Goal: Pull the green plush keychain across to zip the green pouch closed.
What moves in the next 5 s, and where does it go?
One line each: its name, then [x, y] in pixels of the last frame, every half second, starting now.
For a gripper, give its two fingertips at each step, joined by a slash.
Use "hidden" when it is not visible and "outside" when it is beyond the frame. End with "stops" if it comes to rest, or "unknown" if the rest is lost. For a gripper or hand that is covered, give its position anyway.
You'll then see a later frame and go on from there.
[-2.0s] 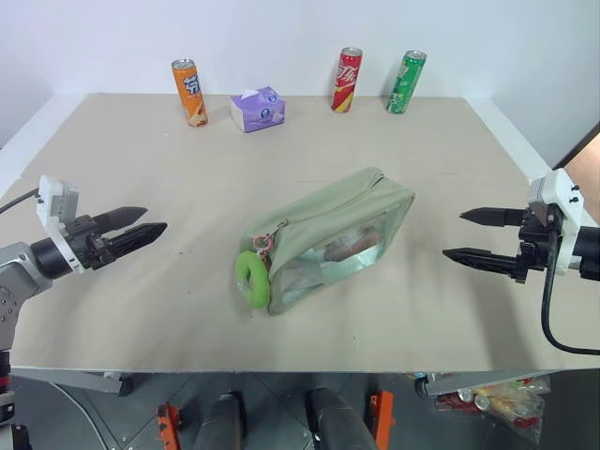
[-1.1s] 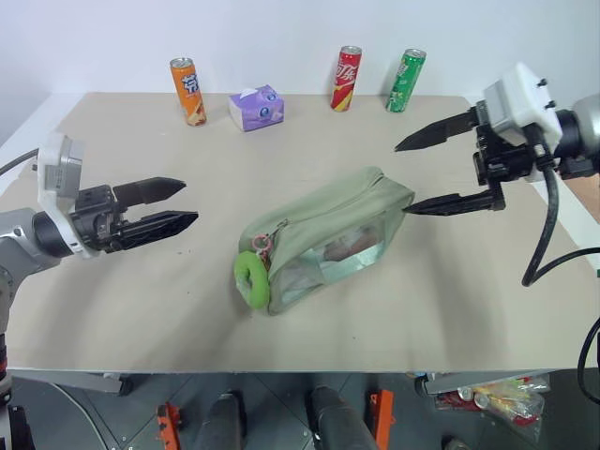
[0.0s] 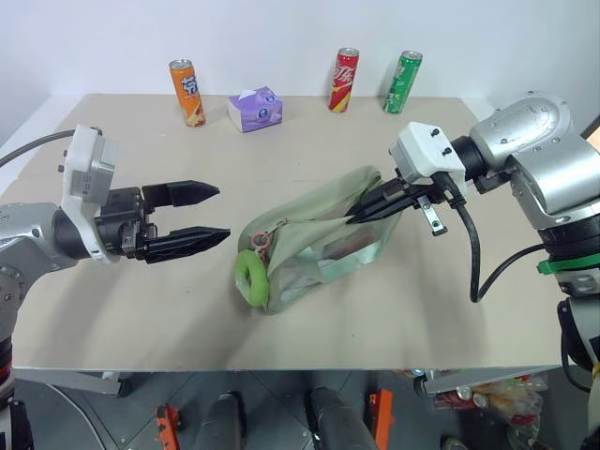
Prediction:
green zipper pouch: [322, 237] [314, 230] [306, 222] [312, 231] [316, 238] [319, 243] [320, 242] [307, 213] [311, 209] [310, 198] [301, 205]
green plush keychain: [252, 277] [237, 258] [219, 234] [227, 253] [233, 264] [237, 272] [239, 269] [206, 202] [217, 197] [220, 182] [211, 186]
left gripper: [220, 191]/[231, 232] [219, 188]/[232, 229] [219, 186]/[233, 225] [225, 186]/[239, 226] [234, 188]/[246, 229] [241, 188]/[251, 231] [240, 190]/[252, 231] [227, 175]/[240, 217] [207, 172]/[222, 212] [179, 168]/[197, 208] [185, 172]/[203, 212]
right gripper: [346, 215]/[347, 222] [332, 176]/[332, 183] [317, 125]/[317, 131] [324, 143]/[331, 160] [328, 181]/[342, 211] [329, 218]/[348, 257] [345, 217]/[339, 236] [339, 167]/[322, 197] [334, 161]/[320, 188] [329, 152]/[315, 178] [315, 164]/[304, 190]

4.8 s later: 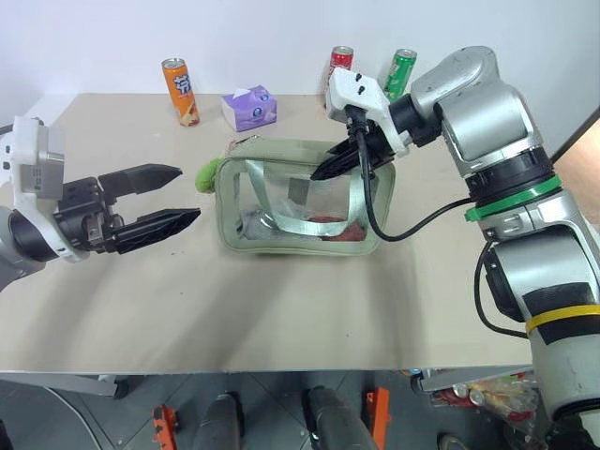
green zipper pouch: [304, 197] [297, 218] [298, 221] stops
green plush keychain: [212, 175] [210, 202] [208, 207] [206, 210] [207, 210] [207, 210] [207, 210] [206, 211] [206, 212] [227, 193] [252, 169]
left gripper: [183, 172]/[201, 211] [188, 173]/[206, 213] [179, 176]/[195, 208] [172, 177]/[187, 203] [174, 182]/[190, 206] [176, 187]/[193, 208] [175, 203]/[195, 219] [187, 206]/[206, 227] [197, 215]/[214, 234] [219, 198]/[231, 212] [244, 175]/[250, 184]
right gripper: [326, 152]/[310, 178] [297, 183]/[294, 207] [350, 182]/[346, 212] [393, 188]/[388, 223] [386, 200]/[380, 224] [380, 212]/[372, 226] [378, 215]/[370, 227] stops

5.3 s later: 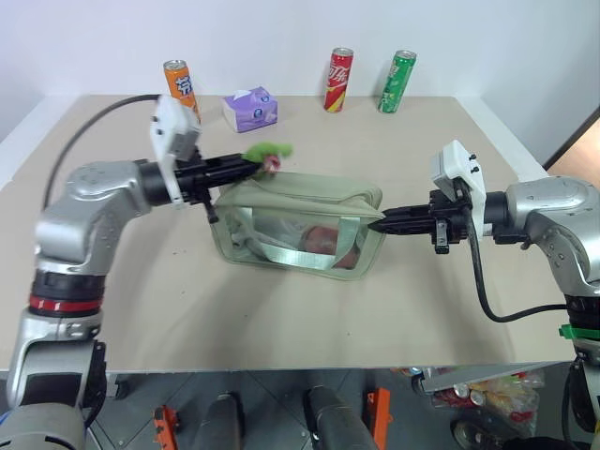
green zipper pouch: [299, 225] [300, 228] [308, 226] [303, 225] [297, 224] [296, 224] [294, 224] [294, 223] [294, 224] [295, 222] [300, 212]
green plush keychain: [267, 155] [317, 175] [351, 186] [327, 161] [299, 163] [307, 202] [304, 201] [303, 201] [302, 202] [299, 196] [293, 176]
left gripper: [260, 160]/[262, 167] [307, 163]/[307, 172] [343, 170]/[343, 178] [318, 146]/[318, 156] [287, 144]/[290, 158] [262, 135]/[274, 175] [186, 140]/[205, 183] [194, 189]/[207, 221] [219, 193]/[226, 214] [217, 206]/[222, 213] [217, 209]/[221, 216]
right gripper: [376, 215]/[367, 226] [380, 219]/[370, 231] [379, 219]/[369, 231] [378, 219]/[369, 232] [375, 217]/[365, 230] [373, 217]/[364, 230] [371, 217]/[362, 229] [370, 217]/[361, 229] [370, 218]/[361, 231] [372, 210]/[362, 222] [382, 168]/[373, 182]

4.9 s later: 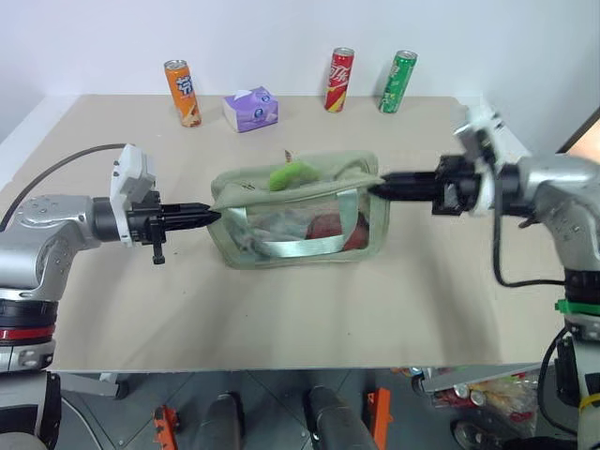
green zipper pouch: [300, 211] [299, 214] [306, 219] [312, 225] [313, 225] [315, 225] [318, 226] [319, 227] [319, 232] [319, 232] [318, 227]
green plush keychain: [293, 175] [289, 179] [306, 188] [317, 200] [321, 193] [341, 179] [404, 178] [461, 197] [415, 265] [412, 266] [412, 244]
left gripper: [217, 209]/[221, 216] [217, 210]/[221, 217] [230, 209]/[234, 216] [237, 212]/[242, 219] [237, 212]/[242, 219] [239, 211]/[244, 219] [242, 213]/[247, 220] [242, 213]/[248, 221] [244, 215]/[249, 223] [244, 213]/[249, 221] [241, 207]/[248, 219]
right gripper: [378, 178]/[367, 189] [397, 126]/[393, 151] [337, 175]/[338, 210] [320, 177]/[324, 212] [318, 183]/[319, 210] [346, 175]/[338, 190] [410, 172]/[401, 185] [466, 192]/[459, 203] [417, 260]/[413, 270] [412, 258]/[407, 268] [430, 221]/[419, 243]

